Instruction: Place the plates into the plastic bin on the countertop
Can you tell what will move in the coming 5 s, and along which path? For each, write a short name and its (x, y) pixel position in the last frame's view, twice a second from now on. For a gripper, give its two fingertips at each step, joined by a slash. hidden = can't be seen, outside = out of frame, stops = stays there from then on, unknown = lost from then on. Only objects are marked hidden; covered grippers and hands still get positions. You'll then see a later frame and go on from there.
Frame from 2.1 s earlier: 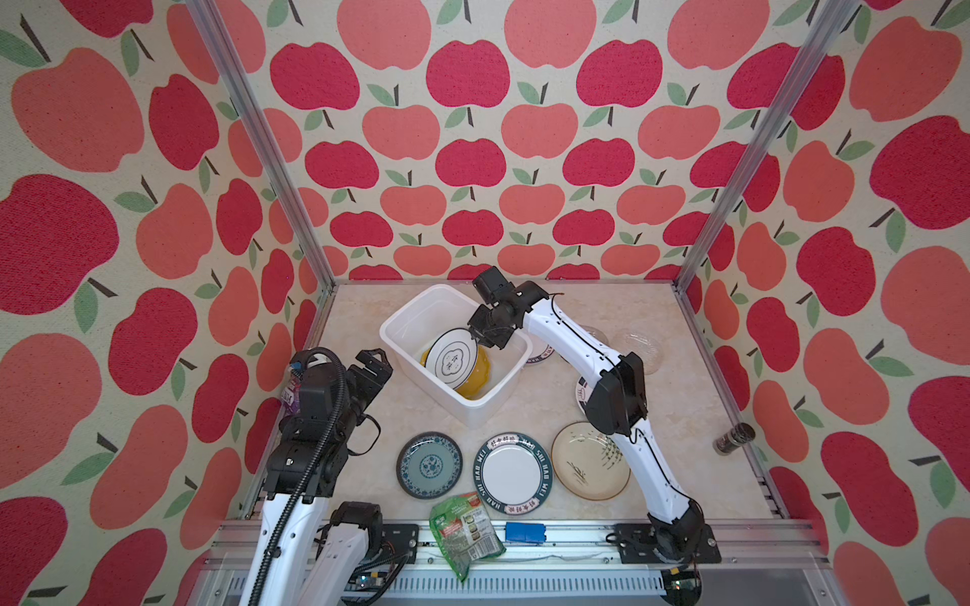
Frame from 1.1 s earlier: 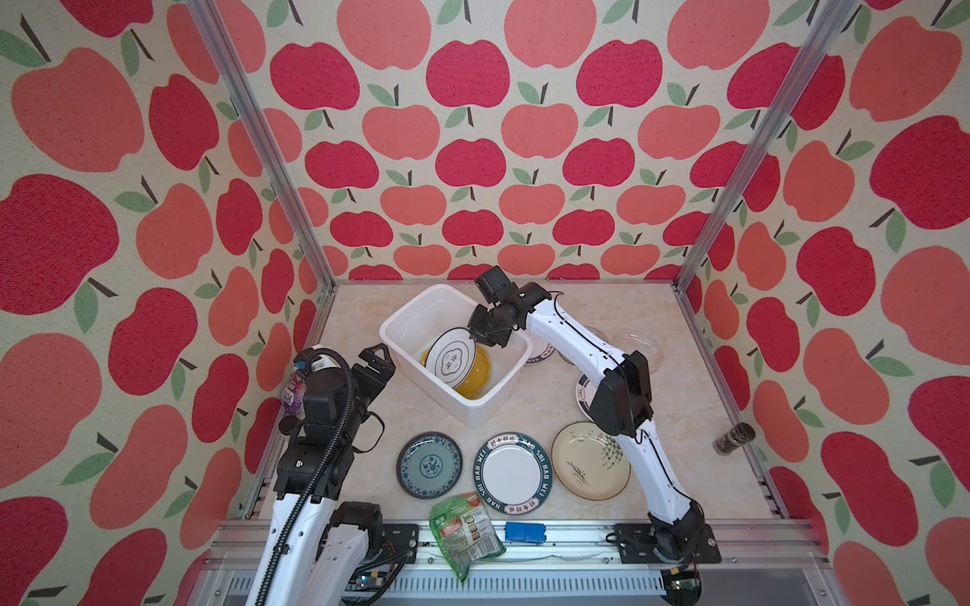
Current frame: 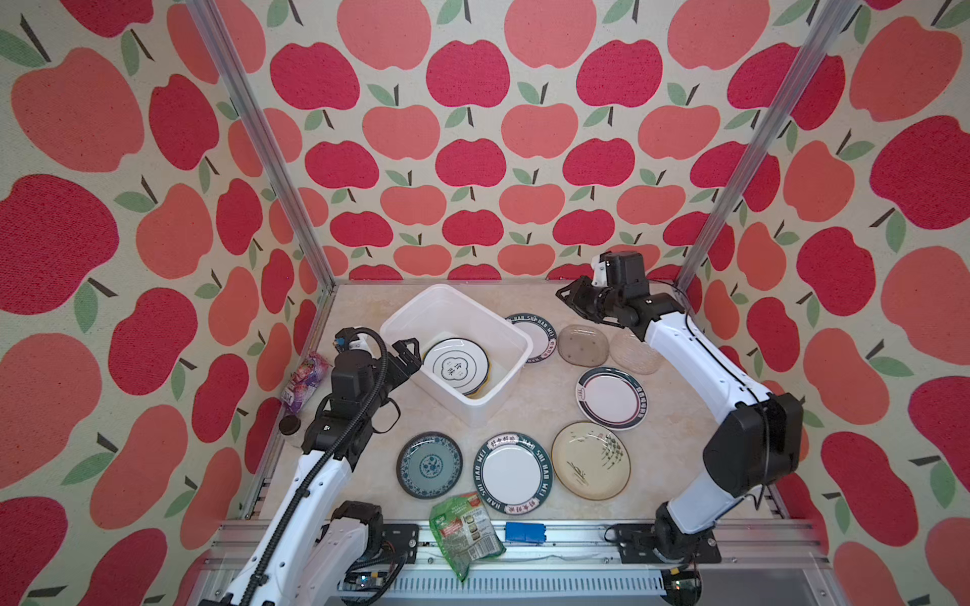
white plate with green and red rings: (611, 398) (611, 398) (611, 398) (611, 398) (611, 398) (611, 398) (611, 398) (611, 397) (614, 398) (618, 354) (606, 312)
robot's left gripper: (388, 362)/(416, 341) (405, 350)/(432, 334) (407, 350)/(433, 334) (408, 347)/(433, 332) (406, 346)/(430, 330) (405, 346)/(429, 330) (401, 345)/(424, 330) stops
robot's right gripper: (556, 293)/(563, 299) (577, 361)/(585, 369) (642, 384)/(650, 396) (640, 424)/(648, 437) (633, 421)/(639, 434) (631, 414)/(636, 426) (632, 416)/(635, 423) (632, 419)/(633, 421) (635, 419)/(636, 421) (646, 407)/(646, 408) (632, 328)/(633, 329)

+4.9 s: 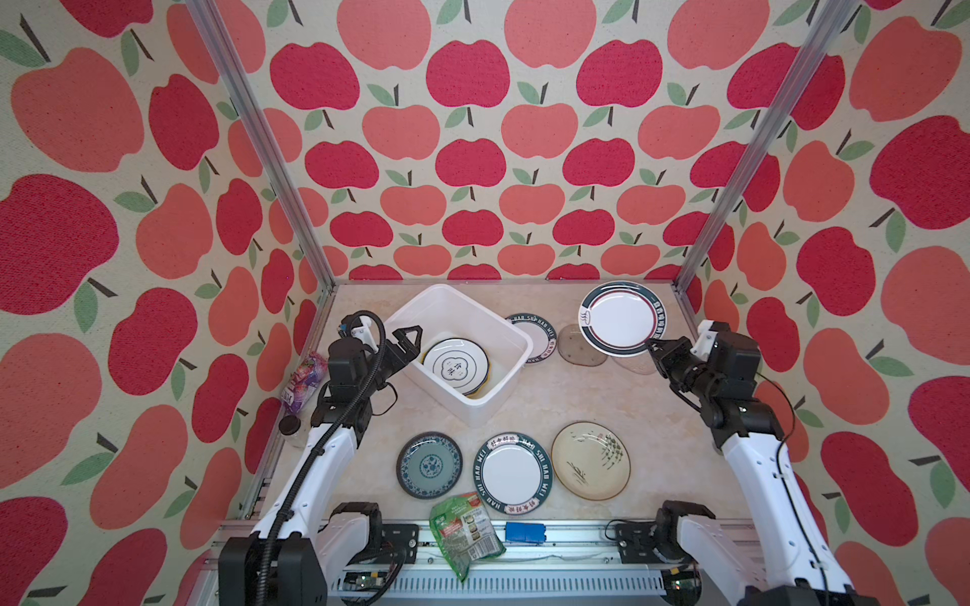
white plate with green and red rings: (621, 318) (543, 287) (482, 283) (462, 308) (455, 334) (455, 349) (458, 365) stops
robot's left gripper: (397, 346)/(420, 329) (376, 324)/(403, 307) (364, 348)/(392, 327) (364, 348)/(390, 326) (364, 352)/(389, 328) (365, 356)/(390, 332) (361, 355)/(386, 330) (361, 356)/(386, 331) (385, 373)/(413, 354) (435, 422)/(466, 415) (465, 430)/(494, 427)
robot's right gripper: (647, 341)/(647, 342) (573, 294)/(574, 294) (513, 289)/(514, 289) (491, 306)/(492, 306) (481, 329)/(482, 330) (479, 340)/(481, 340) (482, 345)/(489, 346) (481, 333)/(489, 335) (528, 308)/(540, 310) (541, 351)/(551, 352) (544, 375)/(553, 376)

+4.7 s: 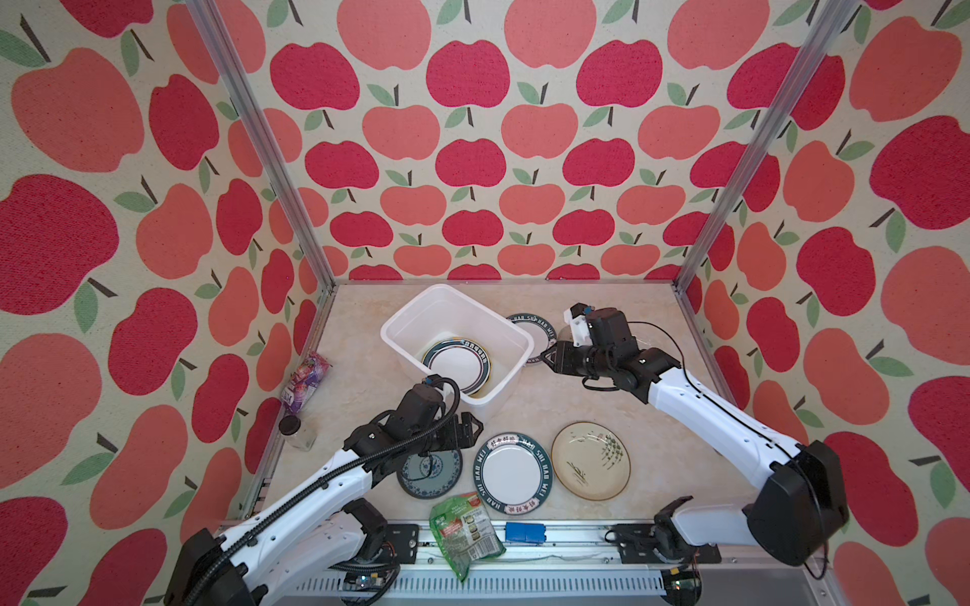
white plate with lettered green rim: (512, 473) (512, 473) (513, 474) (515, 476) (516, 478) (510, 469) (502, 457) (493, 442) (492, 440) (494, 442) (502, 444)
robot's left gripper: (450, 431)/(482, 427) (470, 434)/(498, 432) (471, 450)/(494, 449) (483, 448)/(498, 447) (494, 446)/(502, 445) (493, 444)/(496, 444) (475, 436)/(476, 435) (455, 422)/(457, 421) (456, 424)/(457, 423) stops
robot's right gripper: (541, 356)/(551, 357) (548, 383)/(556, 384) (541, 387)/(549, 389) (541, 389)/(547, 391) (542, 390)/(547, 392) (544, 387)/(549, 389) (544, 390)/(550, 392) (539, 403)/(549, 409) (526, 420)/(536, 426) (514, 427)/(521, 433) (517, 437)/(518, 438)

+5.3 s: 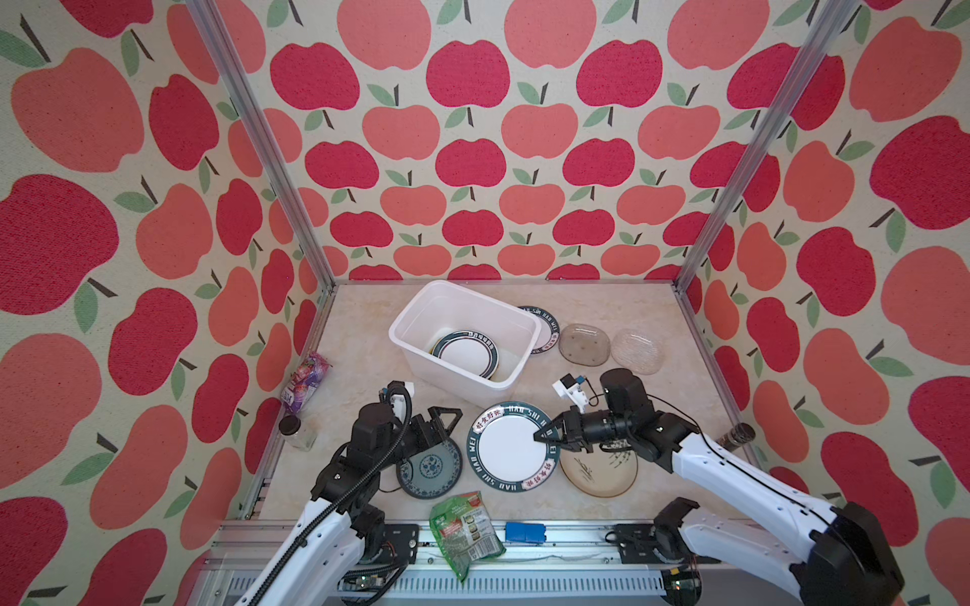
white plate with lettered green rim: (512, 447) (506, 295) (484, 284) (478, 316) (472, 344) (469, 353) (468, 356) (469, 356) (469, 358) (463, 360) (459, 362)
robot's left gripper: (438, 425)/(460, 412) (395, 370)/(419, 348) (376, 353)/(400, 327) (382, 355)/(404, 328) (384, 358)/(405, 331) (385, 364)/(406, 336) (396, 360)/(418, 333) (404, 352)/(423, 333) (397, 333)/(401, 327) (391, 338)/(396, 333) (375, 347)/(388, 329)
robot's right gripper: (535, 436)/(535, 437) (531, 292)/(531, 292) (505, 265)/(506, 265) (496, 310)/(498, 310) (483, 334)/(486, 334) (481, 330)/(494, 330) (493, 291)/(505, 294) (544, 266)/(552, 272) (535, 319)/(541, 328) (542, 343)/(547, 354) (543, 346)/(548, 357)

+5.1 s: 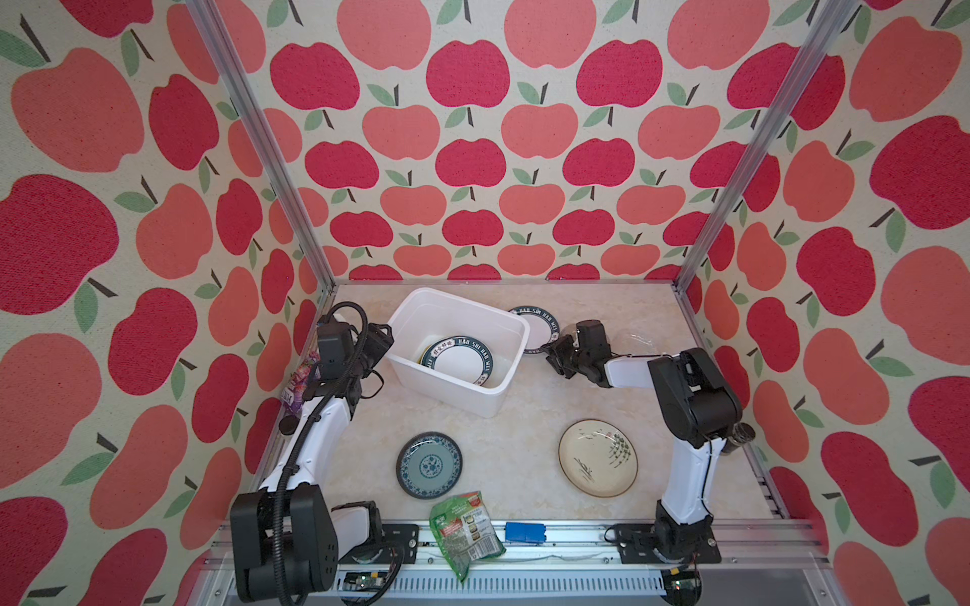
white plate with lettered green rim: (532, 330) (532, 330) (528, 325) (531, 323) (519, 306) (504, 285) (488, 264) (455, 303) (455, 332) (455, 344) (456, 357)
robot's right gripper: (542, 347)/(547, 357) (542, 347)/(544, 353) (541, 345)/(542, 347) (542, 340)/(542, 342) (566, 313)/(567, 314) (580, 272)/(581, 273) (519, 275)/(520, 275) (483, 306)/(484, 306) (480, 329)/(481, 329) (486, 338)/(487, 338) (496, 336)/(499, 337)

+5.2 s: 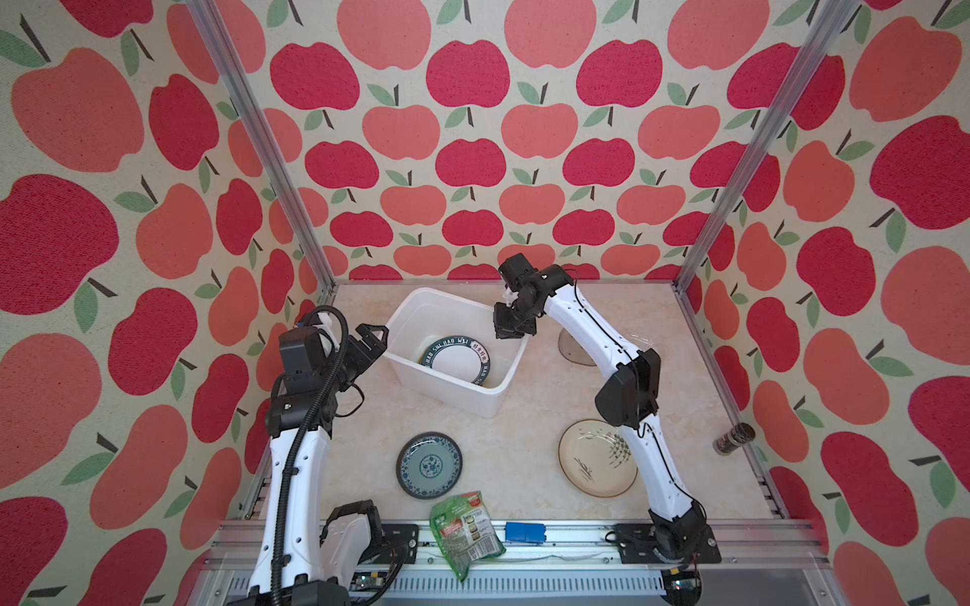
cream plate with plant motif: (599, 458) (599, 458) (599, 458) (599, 458) (599, 458) (592, 448) (580, 430) (573, 420) (585, 401) (584, 360) (568, 321)
robot's left gripper: (362, 355)/(386, 329) (363, 344)/(386, 318) (399, 344)/(429, 330) (434, 362)/(464, 355) (429, 363)/(459, 355) (421, 364)/(450, 356) (419, 363)/(447, 354) (416, 361)/(444, 352) (409, 359)/(436, 348) (385, 336)/(412, 321) (366, 345)/(393, 324)
robot's right gripper: (497, 335)/(501, 336) (520, 293)/(531, 296) (600, 353)/(615, 361) (616, 427)/(634, 439) (629, 449)/(647, 464) (613, 456)/(626, 470) (600, 441)/(605, 448) (595, 437)/(597, 439) (611, 428)/(613, 430) (626, 377)/(628, 379) (567, 311)/(569, 312)

